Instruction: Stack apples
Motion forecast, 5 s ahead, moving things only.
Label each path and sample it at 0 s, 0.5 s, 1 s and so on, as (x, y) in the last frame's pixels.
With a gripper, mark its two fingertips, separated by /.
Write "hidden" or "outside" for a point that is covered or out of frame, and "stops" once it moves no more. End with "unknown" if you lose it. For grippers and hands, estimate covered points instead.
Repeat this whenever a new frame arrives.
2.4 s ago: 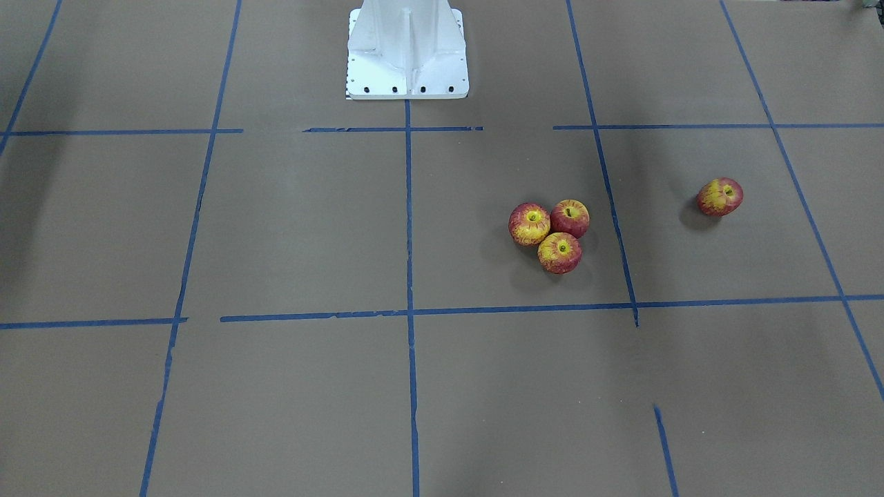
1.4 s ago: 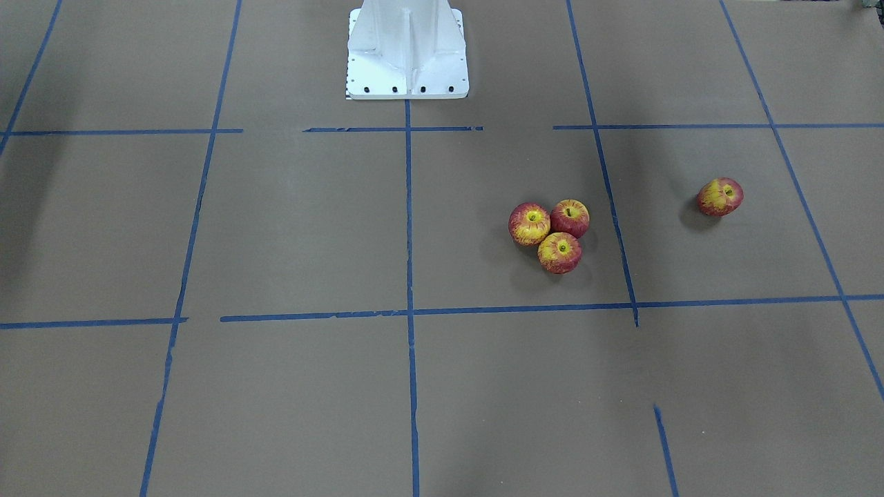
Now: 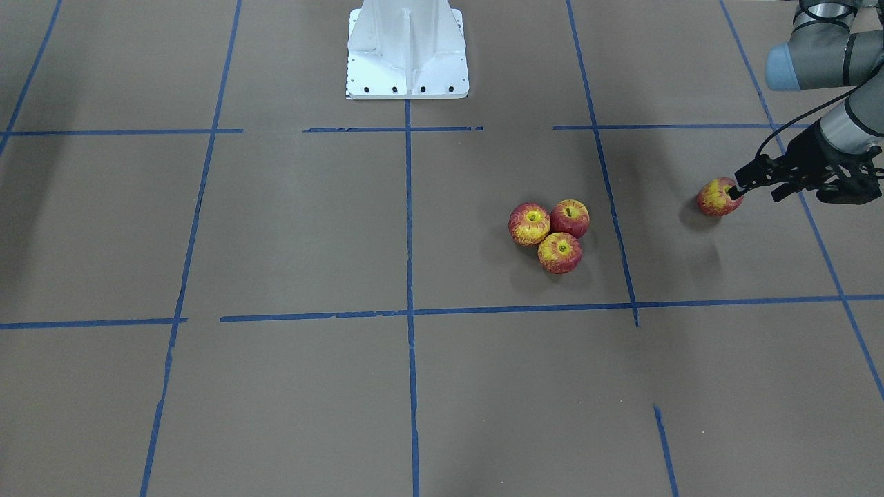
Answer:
red-yellow apple: (720, 197) (720, 197) (720, 197) (720, 197) (678, 208) (632, 220) (579, 212) (569, 212) stops
black robot gripper: (732, 195)/(775, 196) (720, 196)/(762, 197) (708, 197)/(748, 197) (698, 197)/(738, 197) (655, 208)/(696, 208) (608, 220)/(651, 220) (556, 214)/(599, 212) (546, 214)/(590, 212) stops

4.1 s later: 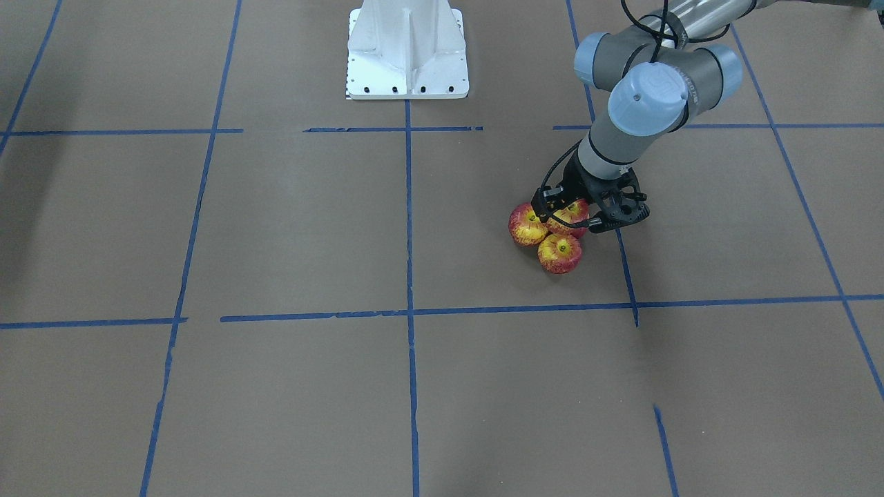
black robot gripper: (543, 215)/(587, 213) (541, 215)/(586, 213) (539, 215)/(584, 213) (537, 215)/(583, 213) (537, 215)/(584, 213) (562, 216)/(612, 214) (637, 214)/(691, 213) outside outside outside outside

